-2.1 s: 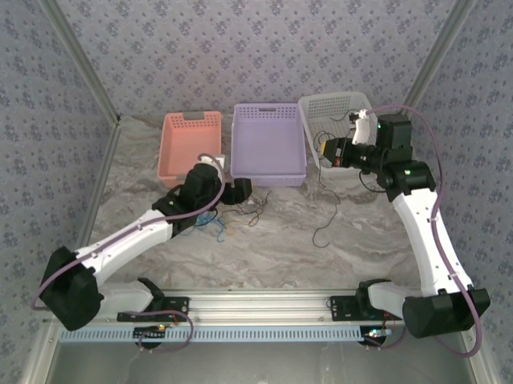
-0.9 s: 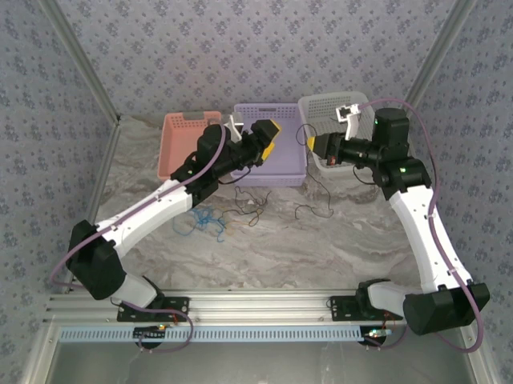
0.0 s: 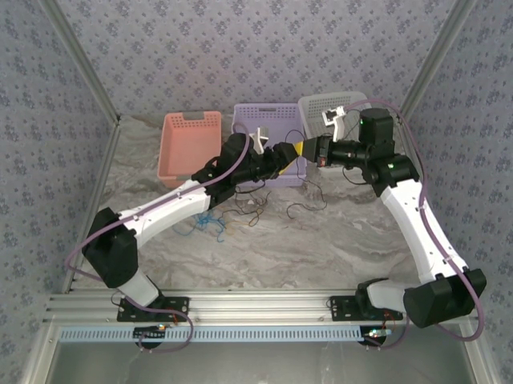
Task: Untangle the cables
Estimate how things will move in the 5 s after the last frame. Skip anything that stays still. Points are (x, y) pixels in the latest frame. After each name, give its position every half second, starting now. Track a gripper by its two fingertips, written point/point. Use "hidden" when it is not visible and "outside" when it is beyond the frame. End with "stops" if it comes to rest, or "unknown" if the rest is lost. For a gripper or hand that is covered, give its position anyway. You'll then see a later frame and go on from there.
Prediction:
black cable: (306, 180) (303, 184) (299, 188) (297, 184) (298, 190) (297, 199) (297, 208) (300, 200) (303, 192) (346, 128) (368, 93)
robot's left gripper: (292, 161)/(299, 153) (286, 154)/(292, 147) (294, 148)/(300, 141) (277, 150)/(282, 147) (264, 144)/(268, 142) (266, 165)/(273, 143) (278, 164)/(280, 153) (273, 151)/(273, 151) (278, 123)/(281, 112) (243, 142)/(257, 126) (227, 195)/(247, 186)
robot's right gripper: (297, 147)/(297, 147) (299, 149)/(299, 149) (298, 152)/(298, 152) (299, 154)/(299, 154) (299, 156)/(300, 156) (285, 172)/(285, 172) (277, 182)/(277, 181) (279, 189)/(279, 189) (296, 154)/(297, 154) (353, 74)/(354, 74) (392, 23)/(393, 23)

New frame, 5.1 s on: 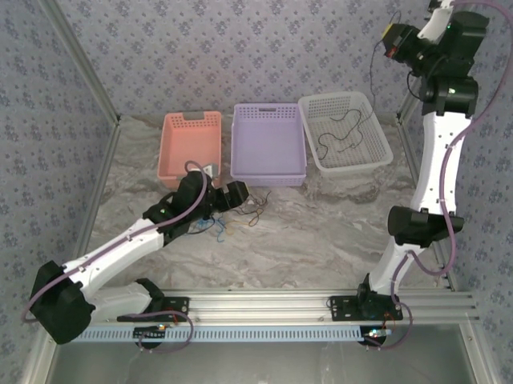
black cable: (370, 88) (359, 107) (347, 125) (336, 144) stops
black cable: (247, 208) (247, 208) (247, 208) (247, 208) (247, 208) (246, 208) (241, 208) (242, 208) (242, 207) (256, 210) (267, 216)
blue cable: (201, 222) (201, 222) (201, 222) (201, 222) (201, 222) (199, 223) (192, 226) stops
robot's left gripper: (225, 197)/(245, 189) (223, 203)/(243, 195) (217, 209)/(238, 201) (195, 219)/(211, 208) (195, 216)/(210, 207) (175, 223)/(184, 217) (170, 221)/(178, 215) (171, 221)/(179, 215) (171, 220)/(177, 215) (172, 220)/(176, 217) (166, 219)/(174, 213)
robot's right gripper: (387, 30)/(388, 30) (358, 78)/(358, 78) (331, 106)/(338, 111) (320, 114)/(332, 119) (258, 202)/(271, 200) (262, 194)/(275, 194) (265, 194)/(278, 195) (266, 190)/(275, 191) (277, 193)/(278, 193) (325, 171)/(325, 172) (352, 171)/(352, 171)

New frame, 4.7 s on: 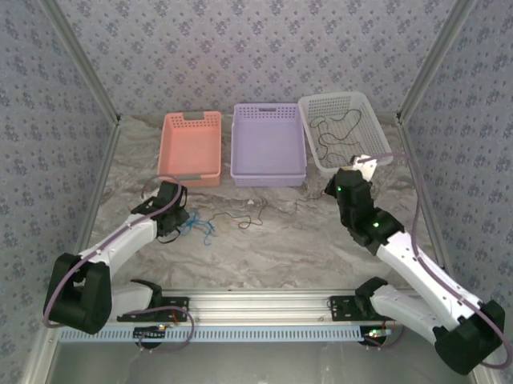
black cable: (263, 212) (268, 216) (269, 216) (274, 211) (281, 204) (294, 184) (331, 152) (371, 126) (382, 123) (378, 134) (356, 162)
yellow cable: (227, 218) (229, 218) (229, 218) (230, 217) (231, 216) (235, 209) (237, 202) (234, 202) stops
robot's left gripper: (172, 220)/(176, 217) (161, 214)/(175, 202) (197, 218)/(215, 210) (214, 200)/(223, 196) (206, 210)/(214, 207) (205, 211)/(208, 209) (206, 210)/(207, 210) (205, 211)/(205, 211) (199, 207)/(199, 207) (189, 194)/(210, 182) (207, 192)/(225, 184)
robot's right gripper: (344, 170)/(344, 171) (351, 170)/(352, 170) (352, 171)/(353, 171) (357, 169)/(358, 170) (361, 163)/(361, 163) (393, 128)/(394, 128) (447, 69)/(448, 70) (468, 39)/(469, 40) (499, 30)/(499, 31) (456, 34)/(456, 35) (379, 128)/(380, 128)

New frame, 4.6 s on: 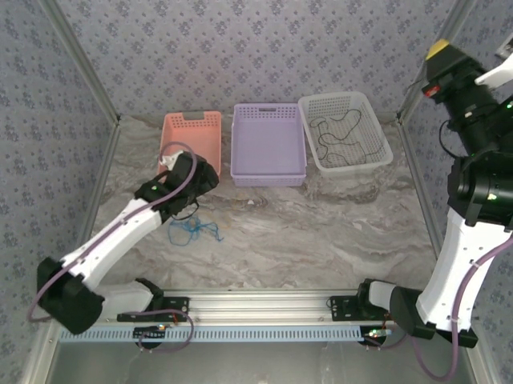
black cable: (377, 136) (351, 168) (326, 200) (321, 207) (321, 207) (321, 207) (320, 209) (318, 200) (315, 170) (313, 160) (325, 159)
robot's left gripper: (186, 186)/(208, 174) (215, 199)/(232, 192) (256, 199)/(274, 196) (261, 208)/(276, 203) (267, 211)/(276, 202) (273, 209)/(279, 200) (281, 205)/(281, 205) (254, 208)/(254, 208) (199, 218)/(199, 218) (187, 229)/(187, 229) (203, 223)/(203, 223)
robot's right gripper: (440, 44)/(440, 44) (369, 148)/(370, 148) (365, 164)/(366, 165) (367, 167)/(368, 167) (367, 170)/(368, 170) (368, 170)/(369, 170) (368, 170)/(369, 170) (383, 150)/(383, 151) (421, 97)/(422, 98) (432, 91)/(432, 91) (425, 79)/(426, 79)

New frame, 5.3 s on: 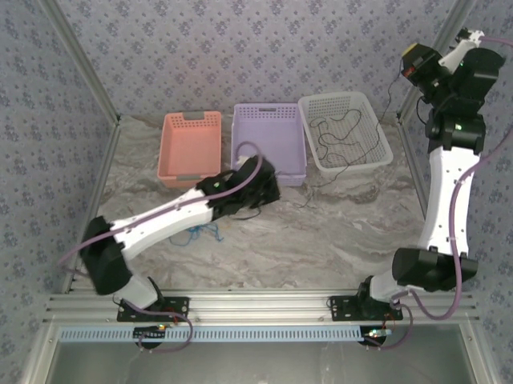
black cable: (354, 158) (353, 133) (347, 134) (340, 141) (333, 148) stops
robot's left gripper: (274, 189)/(274, 189) (338, 138)/(338, 138) (324, 146)/(324, 146) (327, 152)/(339, 147) (324, 141)/(341, 134) (295, 143)/(313, 137) (192, 197)/(208, 187) (168, 236)/(185, 220) (176, 230)/(188, 218) (178, 232)/(188, 221) (182, 229)/(184, 226)
robot's right gripper: (410, 48)/(410, 49) (395, 23)/(395, 23) (370, 52)/(370, 52) (355, 79)/(355, 79) (350, 94)/(356, 98) (350, 93)/(360, 99) (282, 156)/(295, 157) (223, 208)/(239, 207) (220, 206)/(236, 209) (219, 205)/(233, 211) (231, 210)/(232, 211)

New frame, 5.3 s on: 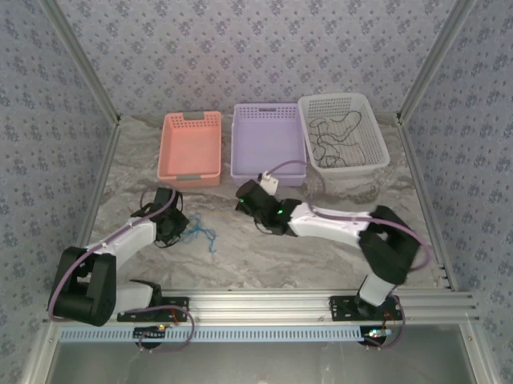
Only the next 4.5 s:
yellow cable: (234, 205) (278, 170) (287, 167) (296, 164) (297, 166) (301, 168) (306, 167) (312, 165) (319, 164) (326, 161)
robot's left gripper: (178, 227)/(179, 227) (178, 226)/(178, 225) (182, 212)/(197, 201) (225, 184)/(243, 185) (258, 191)/(276, 200) (265, 184)/(284, 187) (274, 183)/(287, 182) (278, 186)/(285, 185) (281, 196)/(281, 196) (300, 224)/(300, 224)
robot's right gripper: (247, 198)/(248, 198) (294, 166)/(294, 166) (315, 156)/(315, 156) (310, 160)/(310, 160) (307, 164)/(307, 164) (310, 168)/(310, 168) (315, 166)/(315, 166) (317, 165)/(317, 165) (328, 156)/(328, 156) (336, 136)/(336, 136)

